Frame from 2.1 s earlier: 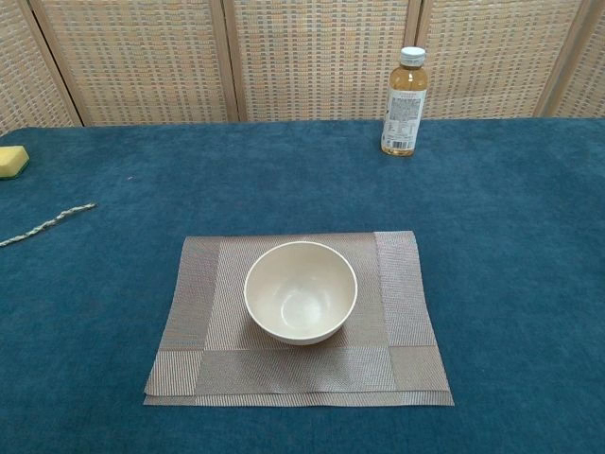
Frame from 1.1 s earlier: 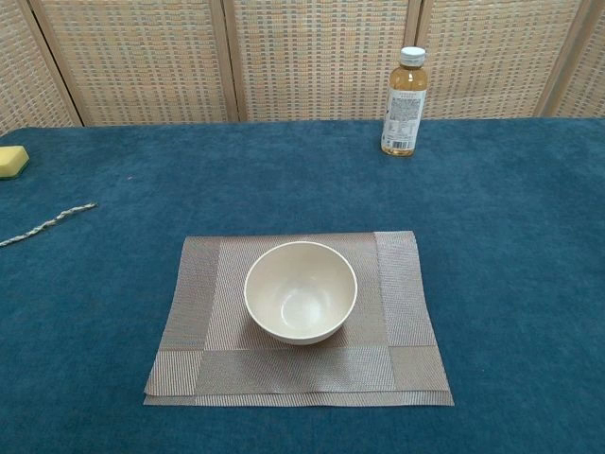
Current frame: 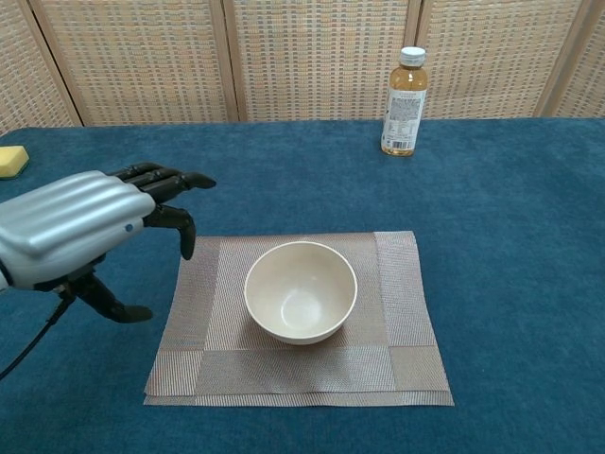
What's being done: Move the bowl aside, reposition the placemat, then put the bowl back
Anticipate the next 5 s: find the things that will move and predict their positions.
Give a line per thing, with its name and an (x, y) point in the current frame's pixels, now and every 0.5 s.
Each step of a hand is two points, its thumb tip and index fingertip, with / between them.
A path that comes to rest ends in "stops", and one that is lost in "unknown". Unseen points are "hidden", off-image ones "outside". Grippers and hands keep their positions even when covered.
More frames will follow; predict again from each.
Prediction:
cream bowl: (301, 293) (301, 293) (301, 293) (295, 279) (190, 228) (70, 219) (13, 241) (4, 248) stops
left robot hand: (148, 313)/(187, 256) (211, 326)/(249, 275) (248, 335)/(275, 300) (255, 317)/(262, 304) (159, 267)/(161, 257) (51, 254)/(50, 243) (9, 263)/(8, 249) (0, 270)/(9, 214) (20, 285)/(63, 215) (108, 353)/(136, 320) (140, 390)/(173, 358)

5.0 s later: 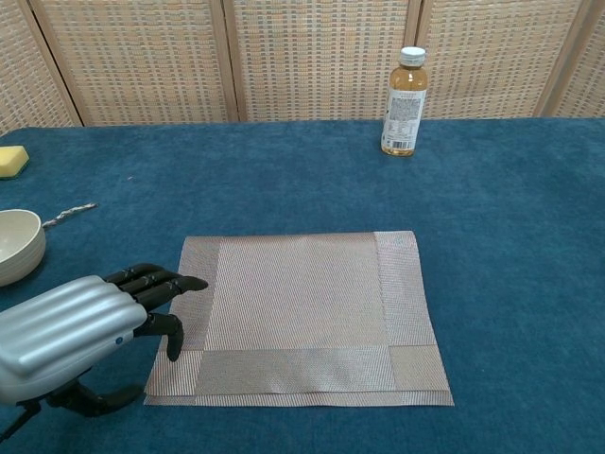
beige woven placemat: (300, 320) (300, 320) (300, 320) (300, 320) (301, 320) (298, 318) (295, 315) (290, 292) (297, 254) (299, 281) (299, 281)
left robot hand: (140, 390)/(173, 358) (130, 393)/(159, 364) (136, 390)/(157, 367) (148, 391)/(161, 376) (151, 387)/(156, 381) (162, 327)/(166, 321) (177, 231)/(182, 223) (189, 157)/(192, 149) (182, 127)/(188, 107) (151, 149)/(174, 73) (61, 187)/(82, 79)

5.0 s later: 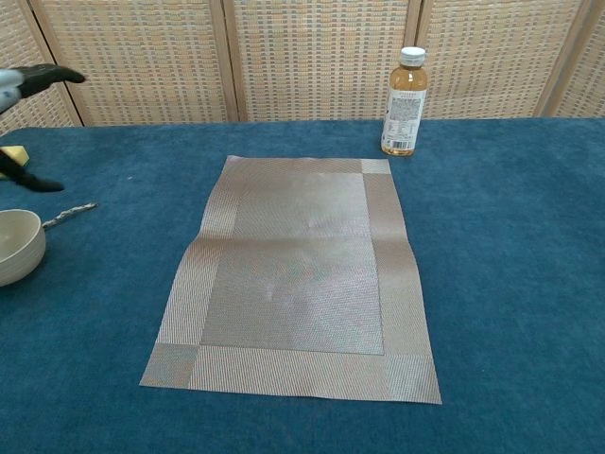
beige woven placemat: (299, 281) (299, 281) (299, 281) (299, 281) (299, 281) (299, 281) (298, 279) (297, 275) (296, 271) stops
right robot hand: outside outside (568, 371)/(509, 211) (466, 404)/(425, 253) (434, 411)/(413, 270) (417, 417)/(405, 281) (406, 410)/(399, 280) (404, 388)/(398, 278) (408, 354)/(406, 298) (414, 335)/(419, 317) (427, 327)/(429, 318)

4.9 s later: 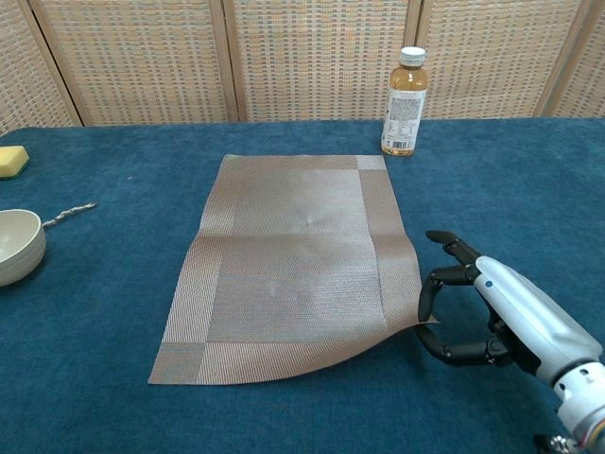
beige woven placemat: (296, 269) (312, 268) (391, 301) (416, 287) (416, 293) stops
left robot hand: outside outside outside outside outside outside outside (124, 220)/(169, 146) (172, 225)/(204, 176) (203, 229)/(231, 187) (220, 232)/(248, 194)
right robot hand: (419, 327)/(423, 320) (458, 326)/(457, 312) (586, 331)/(580, 312) outside outside outside outside outside outside outside outside

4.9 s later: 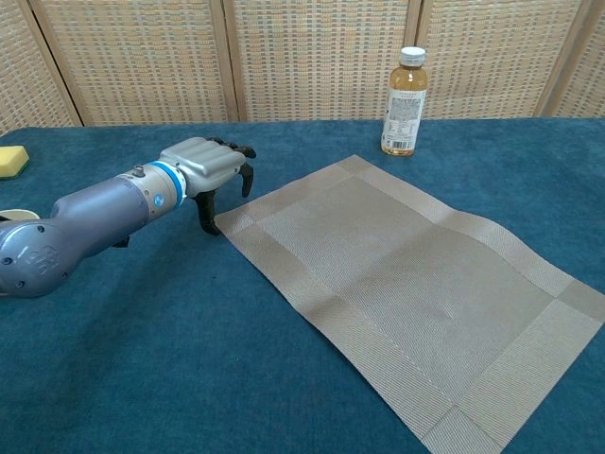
beige woven placemat: (416, 293) (424, 294) (435, 297) (436, 297) (432, 296) (423, 294) (408, 301) (385, 314) (392, 322) (396, 328) (394, 334)
left robot hand: (218, 232)/(245, 195) (229, 231)/(259, 192) (247, 207)/(270, 189) (252, 209)/(263, 203) (248, 209)/(254, 207) (233, 212)/(239, 212) (203, 238)/(210, 239) (169, 279)/(176, 281) (189, 320)/(199, 324) (207, 355)/(218, 361) (209, 382)/(233, 375)

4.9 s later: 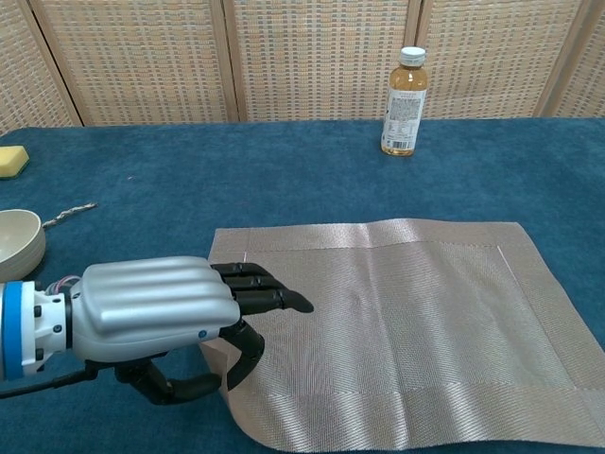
cream bowl: (4, 248) (4, 248) (4, 248) (4, 248) (4, 248) (6, 247) (28, 231) (120, 212) (282, 234) (363, 267) (372, 281)
beige woven placemat: (396, 333) (387, 336) stops
left robot hand: (219, 380)/(229, 387) (169, 389)/(250, 329) (72, 343)/(163, 256) outside outside (0, 268)/(0, 253) (7, 264)/(7, 249) (90, 252)/(90, 239) (243, 270)/(246, 260) (306, 311)/(337, 273) (258, 304)/(315, 221)

